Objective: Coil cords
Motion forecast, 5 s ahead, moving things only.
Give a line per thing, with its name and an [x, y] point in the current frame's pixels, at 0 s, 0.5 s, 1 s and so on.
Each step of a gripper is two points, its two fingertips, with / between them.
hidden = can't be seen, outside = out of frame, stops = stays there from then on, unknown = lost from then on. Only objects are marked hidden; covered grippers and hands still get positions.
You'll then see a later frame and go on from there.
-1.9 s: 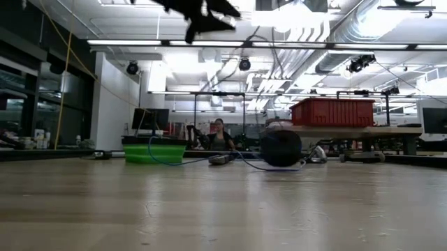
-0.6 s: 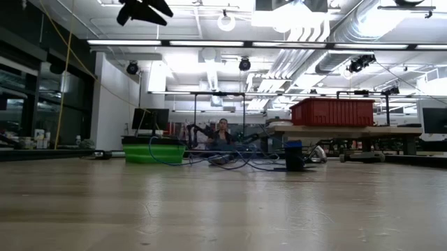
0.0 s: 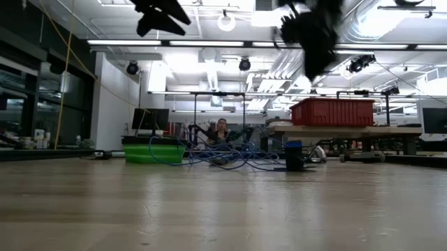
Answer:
blue cable: [222, 153] [222, 153] [222, 153] [223, 154] [223, 152] [223, 144] [222, 139] [222, 138] [222, 138] [222, 138] [213, 135]
black spool: [294, 159] [294, 159] [294, 159] [294, 157] [265, 80] [236, 15] [226, 7] [222, 9] [221, 8] [219, 6] hidden
left gripper: [185, 34]/[190, 23] [209, 63]/[216, 51] [233, 91]/[242, 79] [242, 99]/[251, 86] [228, 50]/[234, 35] [214, 9]/[216, 0] [211, 3]/[212, 0] [212, 1]/[212, 0] outside outside outside
right gripper: [306, 73]/[312, 79] [301, 100]/[309, 113] [295, 126]/[307, 147] [293, 139]/[301, 152] [271, 66]/[274, 69] outside outside outside outside outside outside

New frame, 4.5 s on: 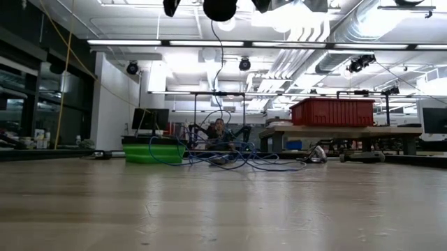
blue cable: [222, 138] [213, 135] [203, 132] [198, 131] [200, 131] [202, 131] [208, 129] [211, 127] [212, 127] [210, 124] [205, 121]

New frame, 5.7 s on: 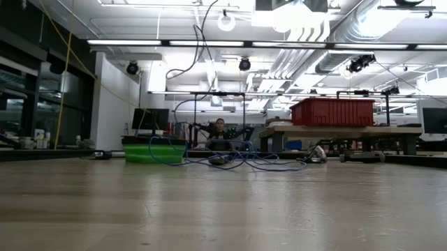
blue cable: [205, 120] [203, 118] [204, 118] [211, 119] [219, 120] [220, 119] [216, 119] [214, 117] [217, 118] [217, 118] [222, 120]

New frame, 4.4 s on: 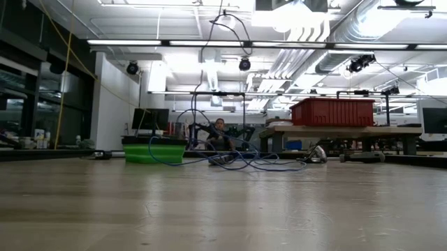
blue cable: [217, 118] [221, 120] [225, 122] [230, 123] [228, 127] [215, 123] [211, 120] [208, 119] [207, 119] [214, 119] [208, 118]

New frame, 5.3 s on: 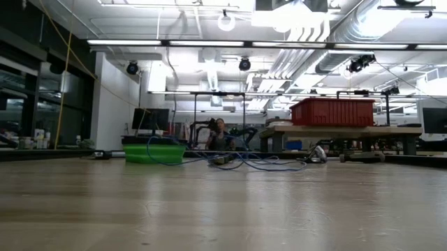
blue cable: [203, 117] [201, 116] [204, 117] [203, 116] [209, 116] [221, 122] [233, 121] [230, 118] [226, 117] [222, 115] [214, 113]

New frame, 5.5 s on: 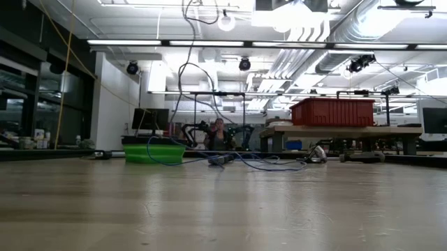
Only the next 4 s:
blue cable: [205, 108] [206, 109] [202, 110] [207, 110] [223, 111] [233, 111] stops

